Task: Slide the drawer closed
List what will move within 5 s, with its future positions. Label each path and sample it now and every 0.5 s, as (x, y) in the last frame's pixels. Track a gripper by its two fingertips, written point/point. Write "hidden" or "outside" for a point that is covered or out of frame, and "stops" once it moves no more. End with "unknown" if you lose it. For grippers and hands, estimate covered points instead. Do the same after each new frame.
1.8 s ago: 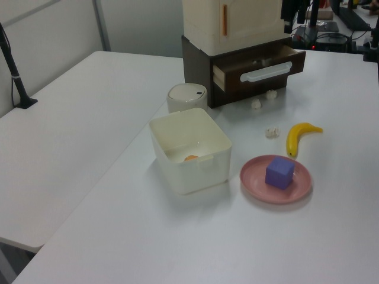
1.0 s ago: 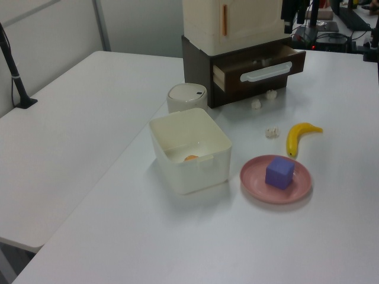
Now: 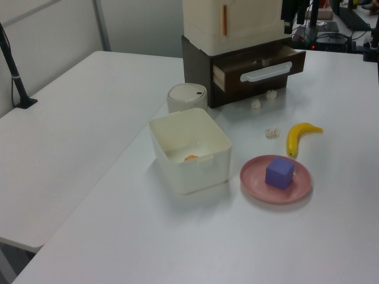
dark brown drawer with white handle: (259, 67) (259, 67) (259, 67) (259, 67) (259, 67) (259, 67) (256, 64) (250, 60) (247, 57) stops
gripper: (300, 25)/(288, 34) (300, 25)/(288, 34) (301, 32)/(290, 42) (302, 49)/(298, 52) (288, 74)/(288, 74) (280, 90)/(280, 90) (271, 86)/(270, 86) (268, 76)/(268, 76) (271, 69)/(271, 69) (283, 75)/(283, 75) (294, 64)/(293, 64)

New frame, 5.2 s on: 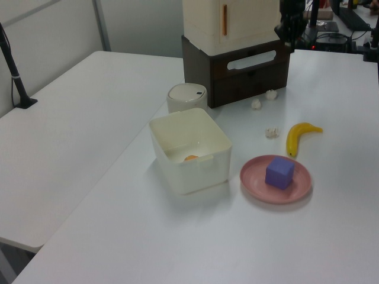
gripper: (290, 53)/(290, 53) (279, 36)/(279, 36) (283, 33)/(274, 37) (287, 28)/(272, 34) (286, 26)/(274, 33) stops

